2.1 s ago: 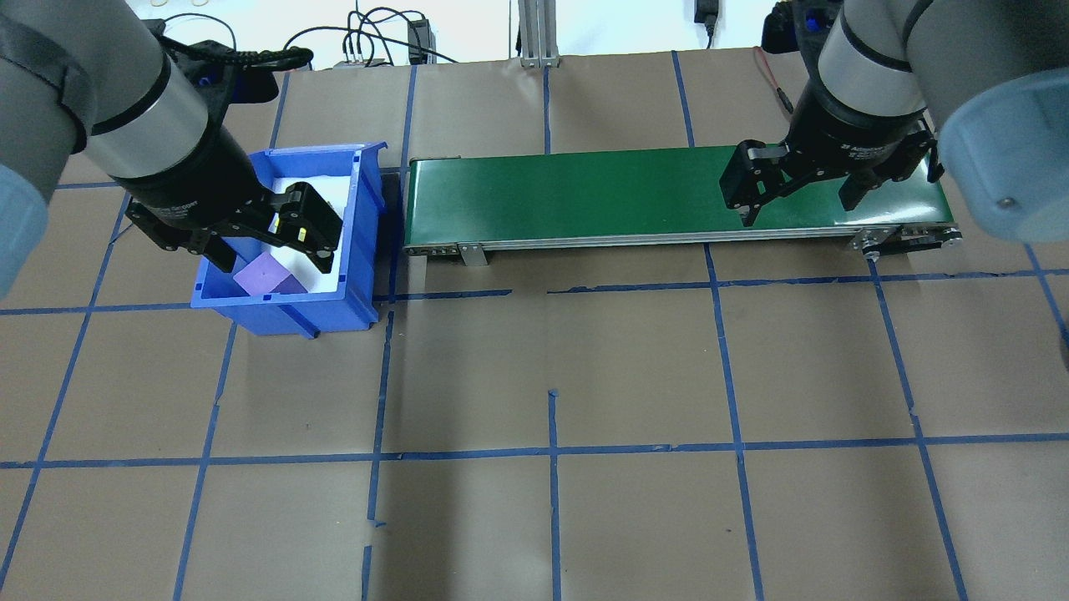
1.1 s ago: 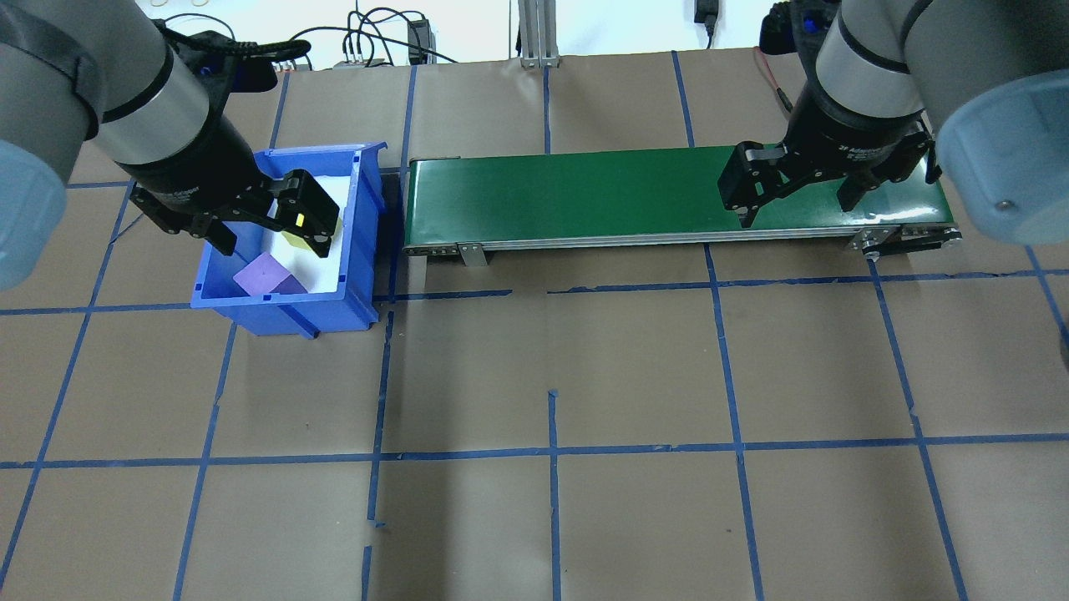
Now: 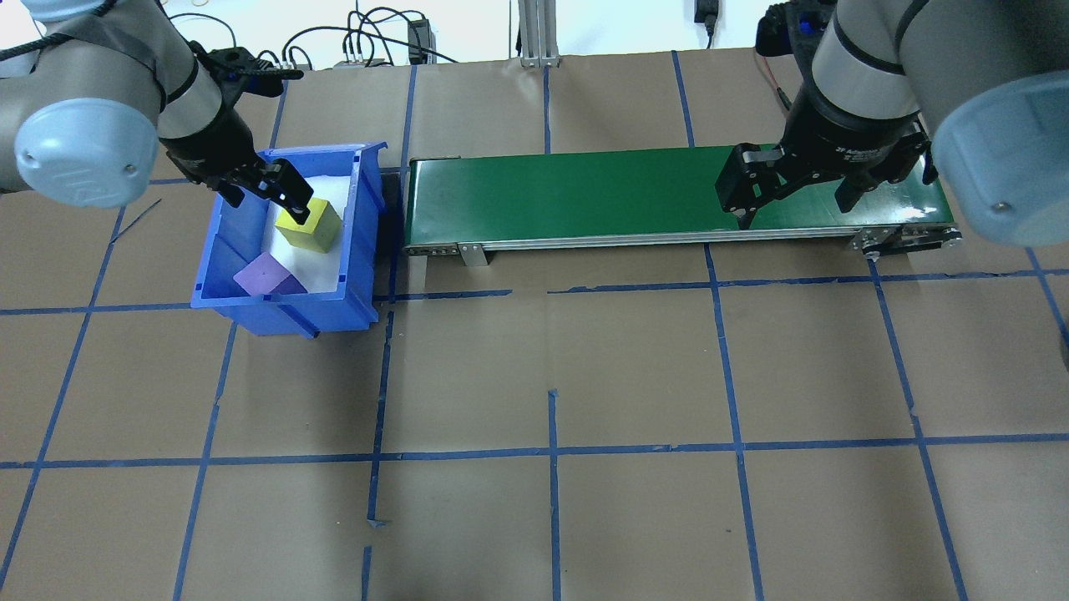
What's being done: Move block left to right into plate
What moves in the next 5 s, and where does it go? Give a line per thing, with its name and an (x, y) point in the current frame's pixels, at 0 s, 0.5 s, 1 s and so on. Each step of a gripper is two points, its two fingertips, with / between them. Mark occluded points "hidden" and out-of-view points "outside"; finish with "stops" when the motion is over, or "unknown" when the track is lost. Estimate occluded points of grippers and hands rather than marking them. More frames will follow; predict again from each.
yellow block: (309, 224) (309, 224) (309, 224) (309, 224) (307, 219) (299, 202) (286, 174) (357, 160) (418, 164) (430, 173) (455, 182)
robot's left gripper: (242, 200)/(303, 216) (269, 187)/(321, 207) (286, 194)/(335, 214) (284, 200)/(331, 221) (303, 222)/(318, 229) (279, 193)/(294, 199) (256, 165)/(274, 172) (346, 157)/(363, 160) (411, 163)/(427, 165) (401, 168)/(454, 174) (387, 164)/(444, 166)
robot's right gripper: (743, 220)/(836, 205) (743, 220)/(837, 205) (746, 225)/(840, 210) (744, 229)/(838, 213) (744, 229)/(837, 214) (744, 229)/(838, 214) (747, 227)/(841, 212) (749, 226)/(842, 210) (747, 226)/(840, 212) (743, 225)/(835, 217) (789, 207)/(880, 207)

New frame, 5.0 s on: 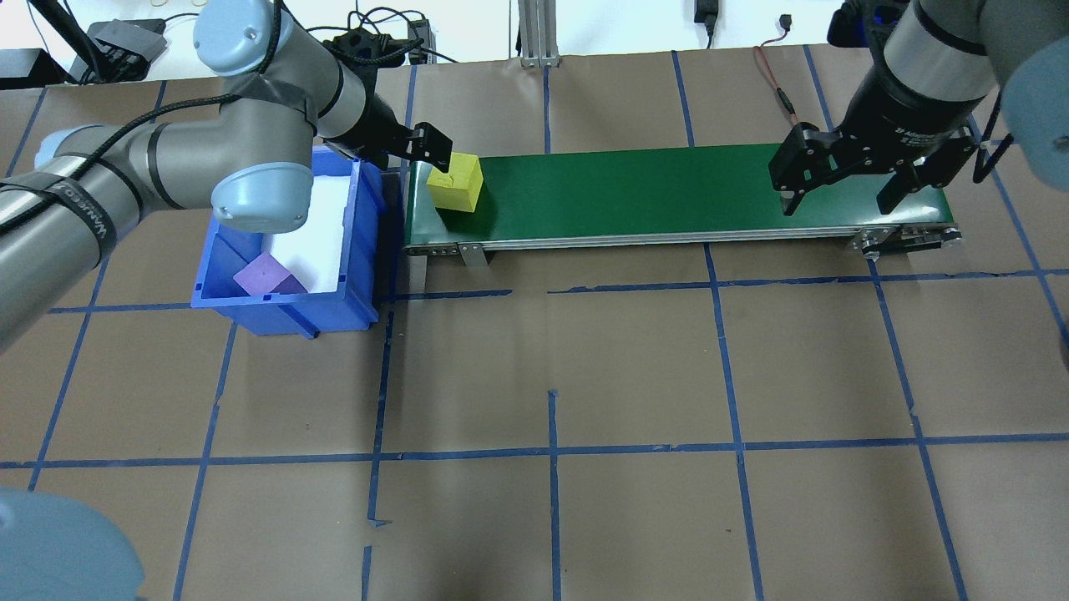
yellow block: (454, 182) (476, 180) (498, 179) (519, 179) (538, 178) (559, 177) (578, 176) (602, 175) (622, 174) (643, 174) (663, 172)
purple block: (269, 280) (269, 280) (269, 280) (269, 280) (269, 280) (269, 280) (269, 280) (269, 280) (269, 280) (267, 276) (270, 234)
robot's left gripper: (389, 165)/(446, 167) (298, 177)/(360, 180) (260, 198)/(313, 214) (270, 230)/(310, 261) (264, 239)/(299, 273) (266, 244)/(299, 278) (267, 245)/(300, 279) (264, 252)/(297, 286) (273, 265)/(295, 287) (277, 263)/(292, 278) (270, 214)/(288, 228)
robot's right gripper: (785, 209)/(877, 208) (837, 182)/(924, 193) (814, 147)/(884, 161) (804, 131)/(868, 144) (824, 116)/(887, 132) (829, 115)/(892, 132) (831, 113)/(895, 130) (821, 110)/(883, 124) (797, 131)/(854, 148) (786, 155)/(840, 172) (767, 132)/(815, 150)

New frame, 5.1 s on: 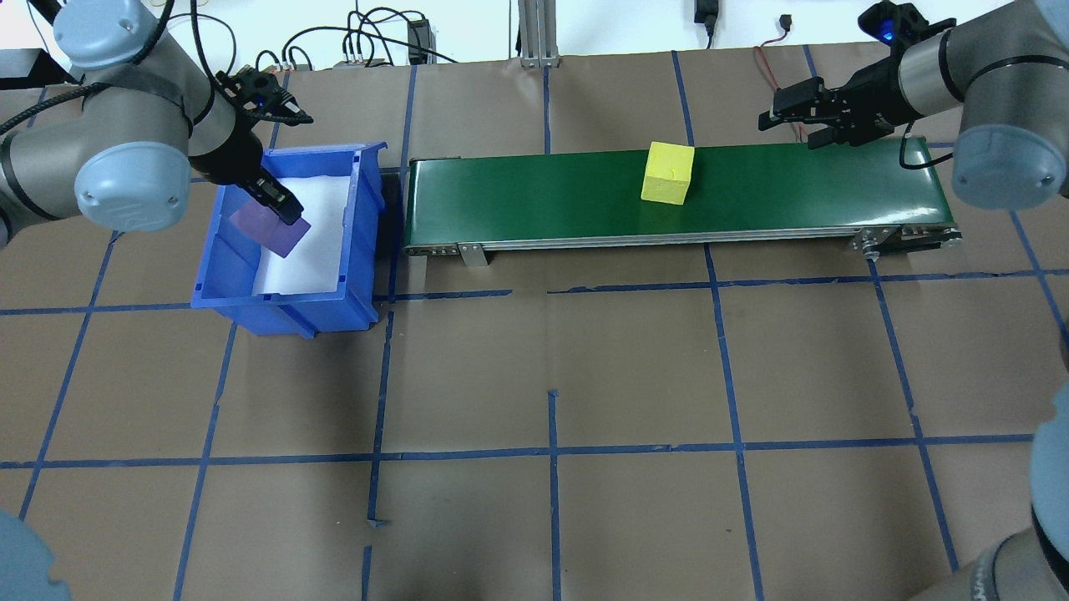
yellow block: (668, 172) (688, 172) (708, 170) (728, 170) (748, 169) (767, 170) (794, 170) (825, 170) (956, 204) (1006, 225) hidden
purple block: (271, 224) (339, 173) (410, 166) (437, 180) (456, 189) (483, 185) (507, 181) (529, 179) (547, 179) (567, 178) (595, 176)
robot's left gripper: (276, 201)/(295, 216) (343, 144)/(366, 159) (410, 143)/(433, 154) (439, 159)/(463, 172) (427, 152)/(471, 173) (409, 150)/(458, 169) (317, 150)/(378, 174) (238, 196)/(310, 222) (228, 213)/(303, 241) (222, 218)/(301, 243) (205, 219)/(288, 241)
robot's right gripper: (761, 124)/(807, 142) (755, 114)/(798, 136) (750, 122)/(792, 143) (745, 128)/(786, 150) (742, 137)/(783, 159) (747, 142)/(788, 161) (758, 152)/(785, 164) (798, 155)/(822, 162) (970, 198)/(999, 209) outside outside

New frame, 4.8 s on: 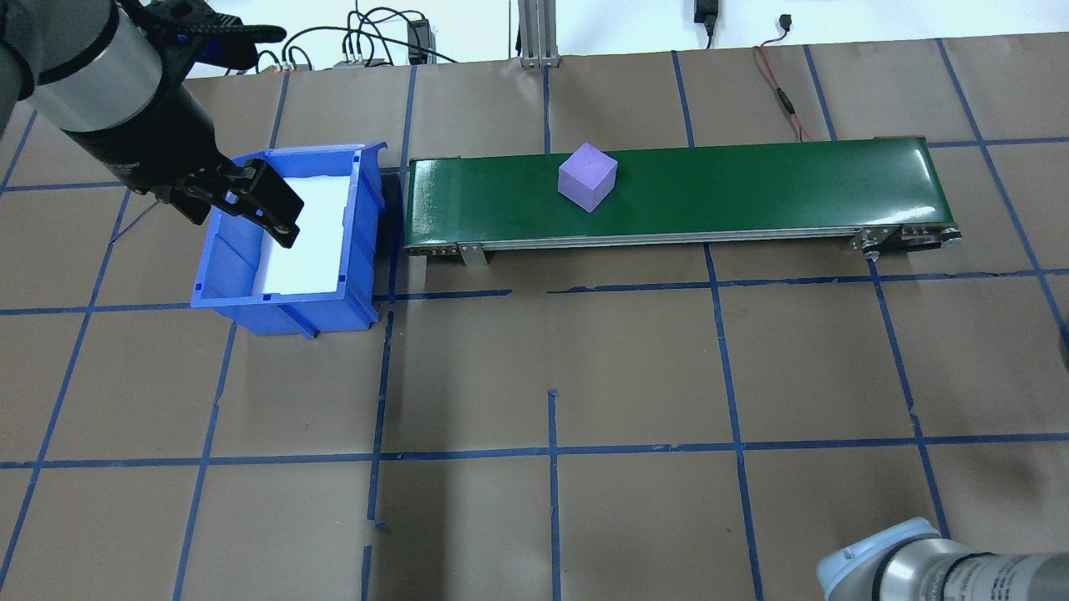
purple block: (586, 177) (611, 176) (635, 175) (657, 174) (680, 174) (704, 172) (727, 171) (750, 170) (768, 174) (780, 186) (802, 190)
robot's left gripper: (207, 217)/(290, 239) (211, 225)/(293, 246) (235, 228)/(315, 246) (236, 229)/(316, 246) (226, 231)/(314, 232) (223, 238)/(310, 236) (195, 235)/(288, 233) (180, 238)/(275, 236) (191, 239)/(285, 234) stops
robot's right gripper: outside outside outside (1066, 266)/outside (868, 150)/(928, 173) (797, 122)/(845, 149) (769, 127)/(813, 149) (753, 132)/(797, 153) (741, 138)/(785, 164) (746, 170)/(793, 189) (765, 178)/(817, 190)

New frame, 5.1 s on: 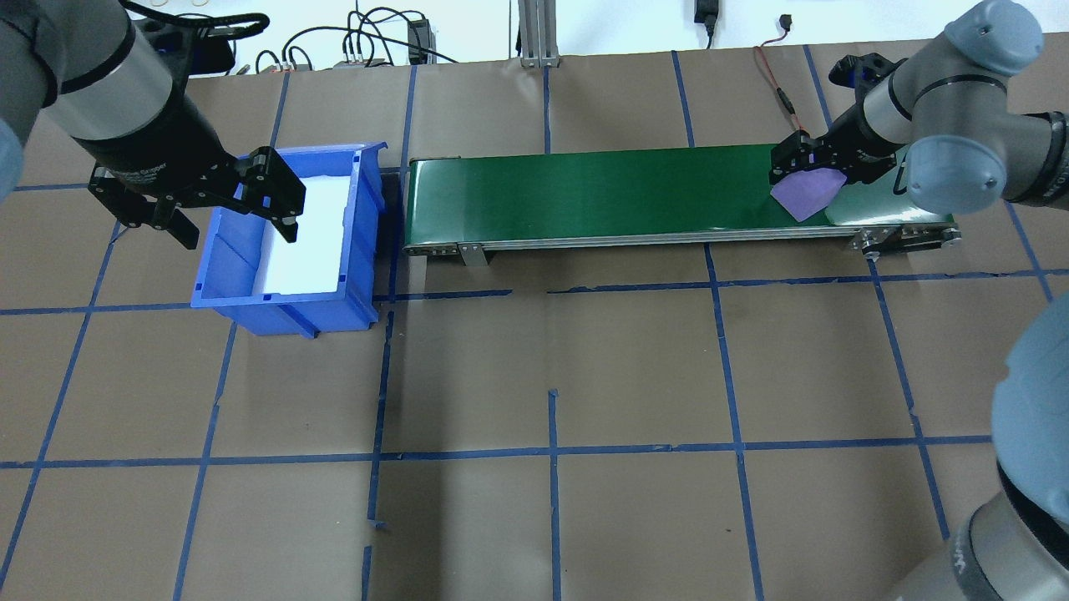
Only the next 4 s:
purple block: (807, 190) (835, 190) (902, 177) hidden hidden hidden hidden hidden hidden
robot's right gripper: (771, 179)/(825, 188) (799, 192)/(843, 188) (848, 192)/(870, 188) (1007, 181)/(1036, 179) outside outside outside (973, 192)/(1064, 207) (798, 135)/(890, 149)

